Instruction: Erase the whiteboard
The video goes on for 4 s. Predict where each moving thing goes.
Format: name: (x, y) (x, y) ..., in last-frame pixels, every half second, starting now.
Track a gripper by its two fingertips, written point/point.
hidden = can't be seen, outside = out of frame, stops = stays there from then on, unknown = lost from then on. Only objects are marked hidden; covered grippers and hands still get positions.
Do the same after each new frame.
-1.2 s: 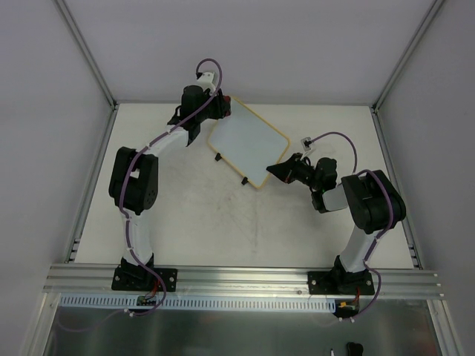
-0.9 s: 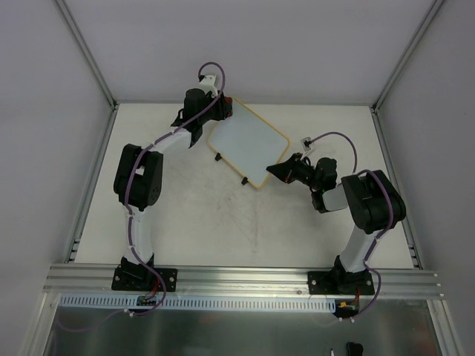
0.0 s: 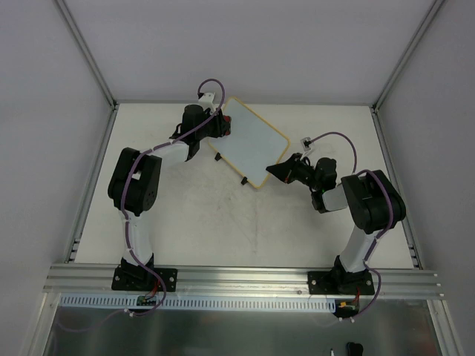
red bone-shaped eraser: (226, 125) (229, 114) (227, 114) (219, 134) (196, 155) (194, 192) stops
left gripper: (226, 120)/(229, 130) (228, 109)/(232, 118) (226, 109)/(230, 118) (218, 129)/(221, 138) (195, 150)/(199, 158) (194, 185)/(198, 193) (194, 160)/(202, 188) (177, 156)/(189, 183) (163, 156)/(179, 183)

